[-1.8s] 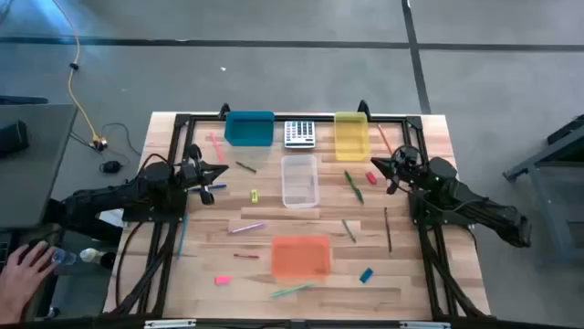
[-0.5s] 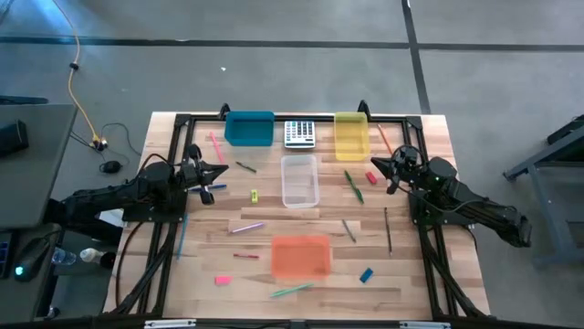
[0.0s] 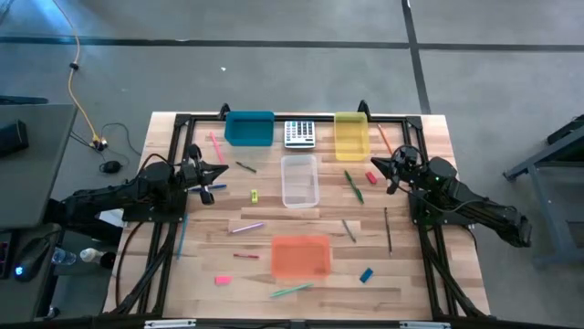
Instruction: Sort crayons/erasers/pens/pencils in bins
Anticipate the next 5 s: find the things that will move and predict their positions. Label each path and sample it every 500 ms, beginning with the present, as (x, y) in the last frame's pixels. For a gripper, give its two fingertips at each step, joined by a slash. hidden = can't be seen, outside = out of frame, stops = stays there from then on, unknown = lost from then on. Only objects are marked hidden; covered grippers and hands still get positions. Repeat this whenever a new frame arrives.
robot's left gripper: (229, 167)/(229, 167) (229, 167)/(229, 167) (226, 164)/(226, 164) (230, 167)/(230, 167) (243, 175)/(243, 175) (248, 200)/(248, 200) (243, 219)/(244, 224) (245, 227)/(246, 232) (243, 228)/(243, 230) (247, 224)/(247, 225) (271, 197)/(271, 198)

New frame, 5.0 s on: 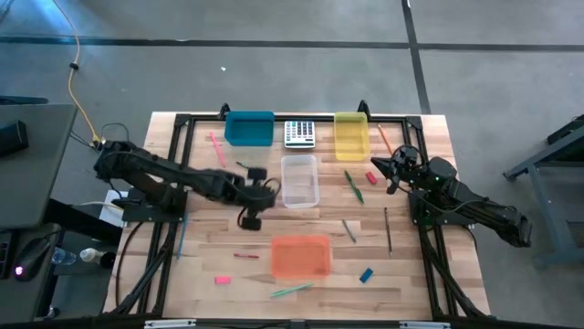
robot's left gripper: (271, 197)/(271, 198) (297, 177)/(296, 178) (299, 181)/(298, 182) (299, 182)/(298, 183) (299, 179)/(296, 182) (308, 177)/(304, 181) (298, 171)/(298, 172) (286, 168)/(286, 168) (292, 174)/(292, 174) (295, 180)/(295, 180) (297, 184)/(297, 184)

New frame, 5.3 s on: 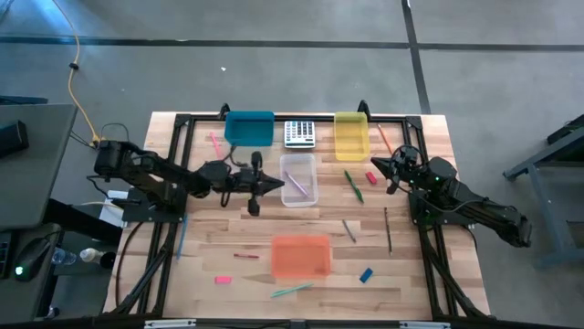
robot's left gripper: (284, 184)/(284, 184) (274, 178)/(274, 178) (273, 172)/(273, 172) (267, 170)/(267, 170) (266, 167)/(266, 167) (266, 166)/(266, 166) (266, 168)/(266, 168) (266, 166)/(266, 166) (264, 159)/(264, 159) stops
robot's right gripper: (370, 160)/(370, 160) (370, 160)/(370, 160) (371, 159)/(371, 159) (368, 160)/(368, 160) (372, 162)/(372, 162) (370, 177)/(374, 175) (371, 182)/(379, 178) (371, 182)/(378, 178) (372, 182)/(375, 180) (365, 185)/(368, 183) (347, 137)/(350, 135)

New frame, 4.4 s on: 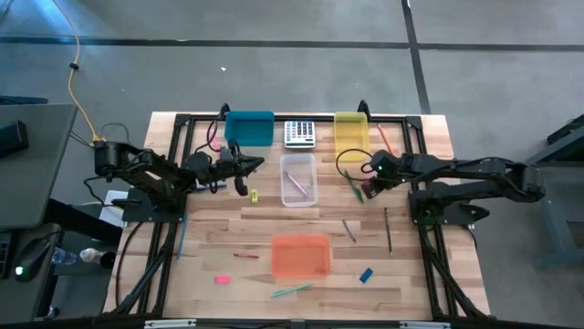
robot's right gripper: (368, 187)/(371, 185) (351, 144)/(354, 142) (347, 129)/(350, 127) (347, 133)/(350, 131) (345, 130)/(352, 126) (350, 122)/(352, 120) (382, 141)/(382, 141) (381, 140)/(385, 139) (378, 121)/(384, 120) (379, 131)/(384, 130) (377, 133)/(382, 131)

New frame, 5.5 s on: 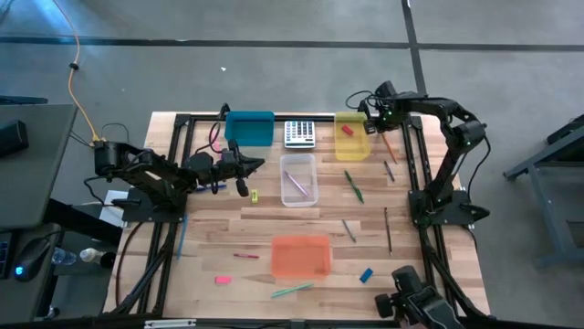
orange pencil: (388, 144) (388, 144) (387, 144) (386, 144) (387, 141) (387, 137) (382, 144) (375, 151) (371, 151) (372, 156) (370, 159)
robot's right gripper: (377, 134)/(381, 133) (378, 134)/(381, 133) (378, 134)/(381, 133) (379, 133)/(379, 133) (380, 129)/(380, 129) (380, 119)/(381, 118) (375, 124)/(375, 124) (366, 136)/(366, 136) (362, 137)/(363, 137) stops

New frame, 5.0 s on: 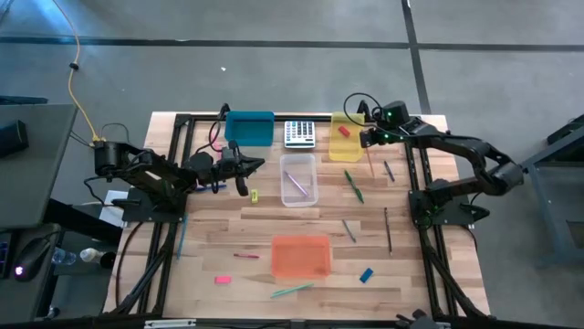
orange pencil: (370, 159) (365, 156) (341, 157) (331, 159) (329, 162) (329, 162) (329, 162) (315, 150) (288, 135) (254, 118) (253, 124)
robot's left gripper: (265, 161)/(265, 161) (276, 168)/(276, 168) (304, 163)/(304, 168) (324, 161)/(324, 170) (330, 160)/(330, 167) (331, 161)/(331, 166) (333, 163)/(333, 165) (327, 157)/(327, 157) (279, 123)/(279, 123) (261, 114)/(261, 114) (260, 121)/(260, 121)
robot's right gripper: (361, 137)/(362, 137) (359, 137)/(360, 136) (336, 143)/(336, 142) (331, 152)/(331, 151) (332, 153)/(331, 152) (331, 154)/(331, 153) (331, 155)/(331, 153) (333, 145)/(333, 137) (336, 132)/(337, 128) (335, 133)/(335, 133) (334, 134)/(334, 134)

